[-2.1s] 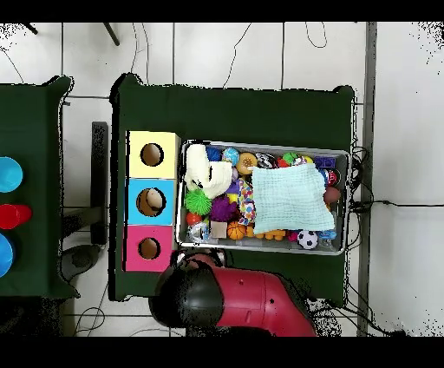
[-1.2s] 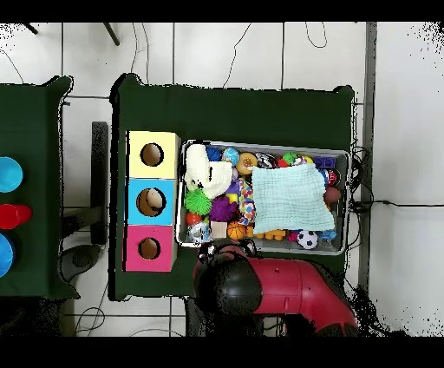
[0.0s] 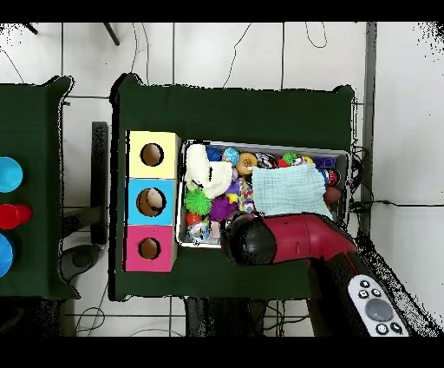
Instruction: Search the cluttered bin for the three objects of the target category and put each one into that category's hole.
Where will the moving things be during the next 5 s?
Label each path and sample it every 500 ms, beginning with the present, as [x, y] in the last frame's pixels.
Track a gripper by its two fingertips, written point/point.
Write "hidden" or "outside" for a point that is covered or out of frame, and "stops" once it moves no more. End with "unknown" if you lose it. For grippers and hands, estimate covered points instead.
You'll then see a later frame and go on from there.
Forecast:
gripper: [234, 221]/[248, 217] [236, 213]/[250, 208] [244, 213]/[257, 209] [247, 213]/[260, 208] [240, 212]/[253, 208] [237, 214]/[249, 209] [236, 208]/[248, 202] [241, 205]/[252, 199] [245, 202]/[257, 196] [247, 202]/[258, 196] [245, 208]/[257, 202]

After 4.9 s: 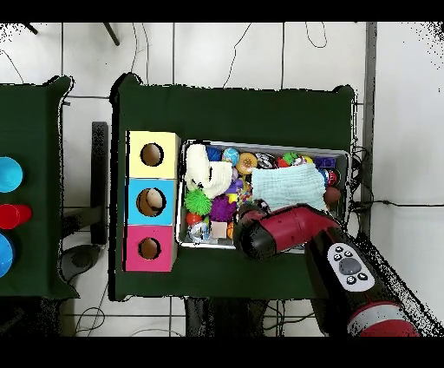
polka-dot cloth: [247, 204] [248, 207] [249, 207] [249, 209] [247, 214] [245, 217] [245, 218] [246, 218] [244, 219] [240, 219] [229, 214]
light blue towel: [290, 199] [290, 199] [291, 199] [290, 200] [289, 201] [289, 201] [289, 202] [289, 202] [288, 203] [285, 203] [275, 204]
gripper: [245, 207]/[256, 201] [248, 208]/[259, 202] [248, 207]/[259, 202] [246, 209]/[258, 204] [242, 214]/[254, 209] [239, 215]/[251, 210] [242, 215]/[250, 211] [246, 213]/[246, 213] [245, 215]/[246, 215] [244, 224]/[245, 224] [236, 219]/[236, 218]

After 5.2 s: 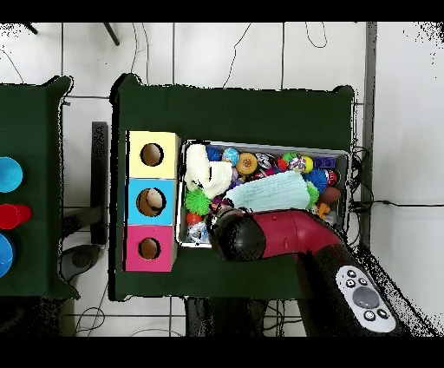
polka-dot cloth: [224, 212] hidden hidden hidden [196, 212] [196, 213] stops
light blue towel: [271, 204] [248, 204] [237, 203] stops
gripper: [227, 215]/[228, 214] [208, 214]/[209, 214] [205, 212]/[206, 212] [207, 208]/[208, 208] [203, 208]/[212, 206] [200, 209]/[215, 205] [200, 209]/[214, 205] [194, 208]/[208, 203] [189, 216]/[203, 211] [184, 228]/[198, 224] [180, 223]/[193, 218]

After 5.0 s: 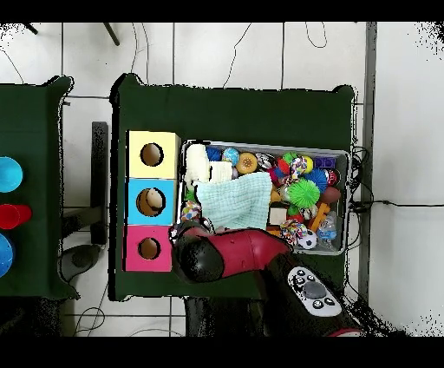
gripper: [180, 223]/[193, 218] [179, 222]/[193, 217] [180, 222]/[193, 217] [181, 219]/[195, 214] [187, 213]/[200, 208] [189, 207]/[203, 202] [192, 204]/[205, 199] [183, 205]/[196, 201] [184, 203]/[184, 203] [184, 201]/[184, 201] [182, 205]/[182, 205]

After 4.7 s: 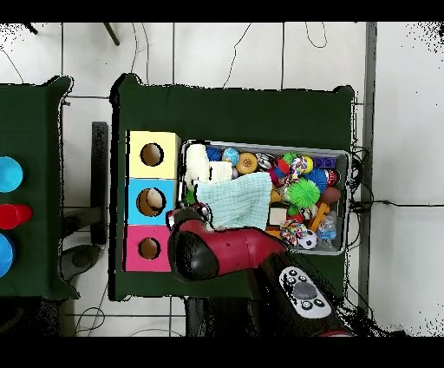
polka-dot cloth: [189, 215] hidden hidden [169, 197] [156, 185] [142, 176] [128, 169] [128, 159] [137, 147] [141, 142] [140, 136]
gripper: [185, 201]/[185, 201] [177, 209]/[177, 209] [167, 200]/[167, 200] [154, 186]/[154, 186] [144, 174]/[144, 174] [125, 165]/[125, 165] [108, 161]/[108, 161] [109, 147]/[109, 147] [122, 126]/[122, 126] [124, 123]/[124, 123] [126, 113]/[126, 113]

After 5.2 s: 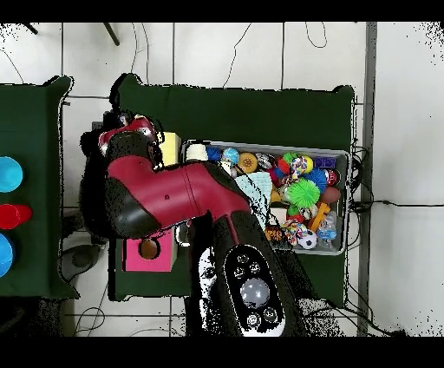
polka-dot cloth: [140, 133] [148, 129] [157, 129] [163, 127] [171, 137] [179, 146] [180, 153] [177, 157] [166, 157] [163, 158] [162, 162]
gripper: [128, 109]/[128, 109] [137, 110]/[137, 110] [147, 113]/[147, 113] [151, 113]/[151, 113] [159, 127]/[159, 127] [168, 147]/[168, 147] [171, 158]/[171, 158] [161, 161]/[161, 161] [150, 159]/[150, 159] [147, 159]/[147, 159] [144, 168]/[144, 168]

